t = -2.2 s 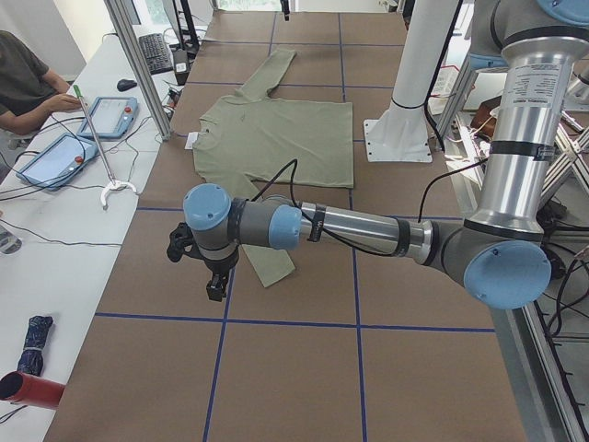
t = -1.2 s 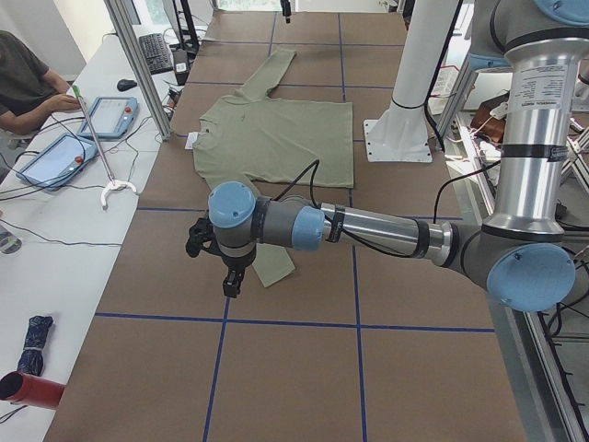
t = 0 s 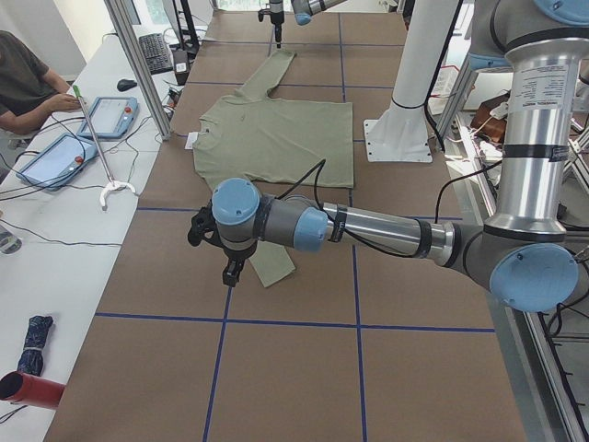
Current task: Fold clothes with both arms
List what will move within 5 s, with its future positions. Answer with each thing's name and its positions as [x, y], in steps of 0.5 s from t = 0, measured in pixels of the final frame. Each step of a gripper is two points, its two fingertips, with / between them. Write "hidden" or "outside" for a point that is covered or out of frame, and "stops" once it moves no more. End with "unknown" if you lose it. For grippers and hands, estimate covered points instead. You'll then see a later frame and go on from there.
robot's right gripper: [281, 48]/[282, 42] [276, 50]/[278, 44] [277, 51]/[279, 45] [278, 51]/[280, 46] [280, 51]/[281, 48] [278, 50]/[278, 50] [272, 52]/[272, 52] [266, 83]/[267, 83] [259, 122]/[259, 122] [260, 152]/[261, 151] [255, 157]/[262, 151]

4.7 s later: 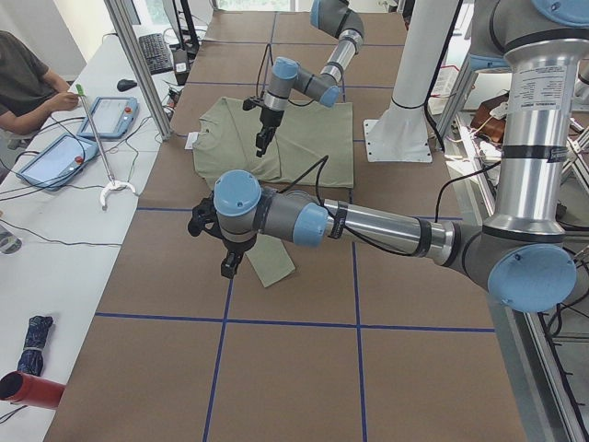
olive green long-sleeve shirt: [271, 156] [271, 156] [271, 156] [271, 156] [271, 156] [271, 156] [271, 156] [271, 153] [271, 147] [272, 141] [273, 141]
robot's left gripper: [233, 271]/[248, 241] [237, 281]/[247, 253] [251, 288]/[255, 262] [260, 288]/[264, 266] [263, 289]/[266, 270] [265, 289]/[267, 274] [265, 278]/[265, 277] [263, 222]/[263, 222] [250, 120]/[250, 120] [253, 76]/[253, 76] [263, 82]/[260, 69]
robot's right gripper: [259, 157]/[262, 154] [251, 150]/[260, 144] [245, 110]/[256, 106] [249, 83]/[260, 82] [250, 82]/[260, 80] [250, 82]/[260, 80] [250, 81]/[260, 79] [251, 72]/[261, 71] [251, 52]/[259, 51] [251, 42]/[258, 41] [250, 41]/[257, 39]

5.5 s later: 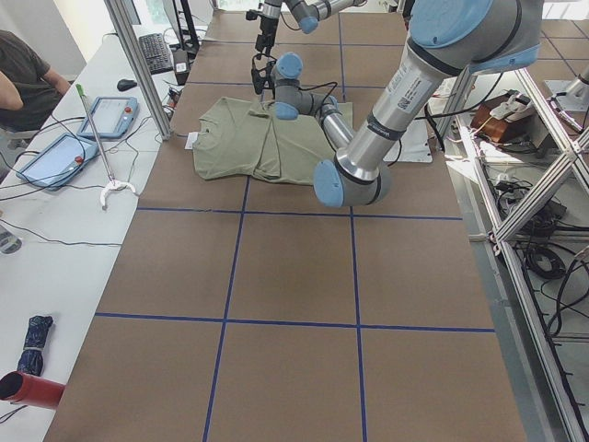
robot's left gripper: [273, 95]/[268, 73] [276, 122]/[275, 100] [276, 133]/[276, 110] [276, 134]/[276, 111] [277, 134]/[276, 111] [277, 133]/[276, 111] [280, 138]/[277, 116] [312, 169]/[307, 149] [344, 183]/[337, 166] [352, 189]/[346, 175] [351, 191]/[346, 179]
robot's right gripper: [256, 55]/[264, 53] [292, 88]/[300, 83] [330, 106]/[339, 99] [342, 108]/[351, 101] [345, 108]/[354, 102] [349, 107]/[352, 105] [351, 103]/[351, 103] stops

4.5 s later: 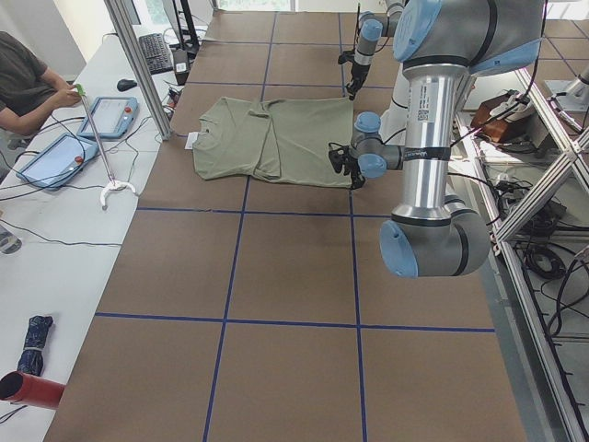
olive green long-sleeve shirt: [273, 141] [273, 141] [274, 140] [276, 138] [281, 135] [273, 135] [264, 136] [253, 137] [248, 138] stops
robot's left gripper: [352, 189]/[346, 175] [351, 191]/[346, 179] [350, 187]/[349, 184] [354, 176]/[354, 176] [366, 159]/[366, 159] [360, 153]/[359, 152] [304, 142]/[304, 142] [252, 153]/[252, 152] [220, 166]/[220, 166] [212, 171]/[212, 170] [216, 174]/[215, 166]
robot's right gripper: [352, 100]/[352, 100] [352, 100]/[352, 100] [352, 100]/[352, 100] [355, 97]/[355, 97] [359, 88]/[359, 88] [346, 81]/[347, 81] [309, 79]/[310, 78] [262, 79]/[262, 79] [235, 89]/[236, 89] [232, 93]/[233, 92] [238, 92]/[246, 86]

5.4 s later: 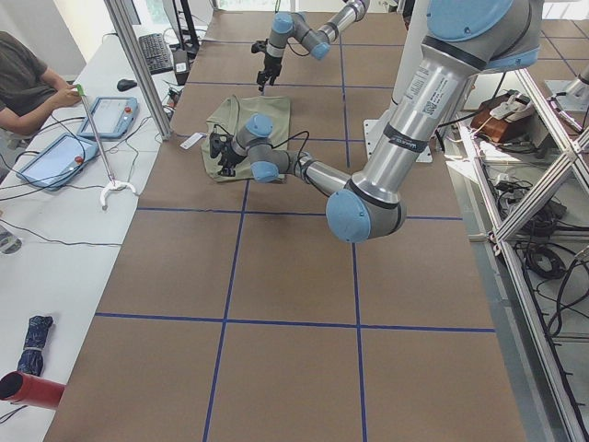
olive green long-sleeve shirt: [247, 139] [247, 139] [247, 139] [253, 135] [264, 131] [296, 123] [320, 118] [320, 118] [320, 118] [320, 118] [305, 124]
robot's left gripper: [220, 174]/[220, 165] [222, 175]/[222, 166] [222, 175]/[222, 166] [223, 175]/[223, 166] [226, 170]/[226, 161] [245, 157]/[245, 147] [265, 149]/[262, 137] [292, 158]/[286, 147] [302, 166]/[296, 156] [304, 166]/[299, 159] [287, 161]/[287, 160]
robot's right gripper: [260, 91]/[269, 86] [275, 97]/[286, 93] [282, 101]/[291, 97] [288, 98]/[289, 98] [312, 91]/[312, 91] [367, 93]/[367, 92] [380, 95]/[384, 91] [338, 89]/[350, 83] [306, 88]/[318, 83] stops

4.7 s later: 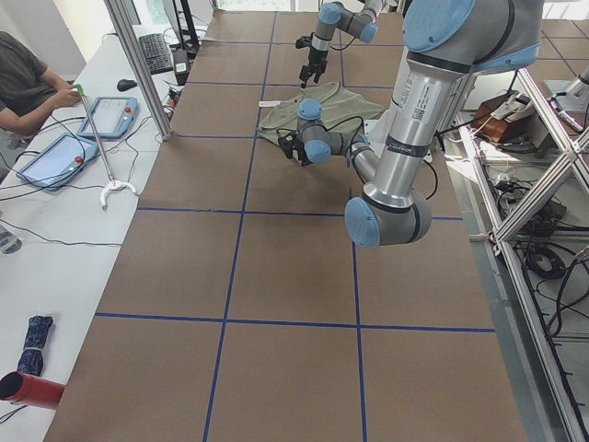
olive green long-sleeve shirt: [320, 118] [298, 128] [275, 137] [259, 145] stops
robot's left gripper: [302, 164]/[299, 160] [269, 159]/[268, 158] [204, 149]/[203, 149] [194, 145]/[193, 139] [223, 143]/[220, 131] [231, 144]/[228, 131] [232, 147]/[228, 135] stops
robot's right gripper: [304, 89]/[316, 84] [305, 89]/[316, 84] [305, 89]/[316, 84] [304, 90]/[316, 85] [302, 101]/[312, 95] [316, 112]/[317, 102] [324, 120]/[316, 111] [322, 125]/[314, 119] [320, 126]/[313, 120] [316, 123]/[316, 123] [313, 119]/[313, 119]

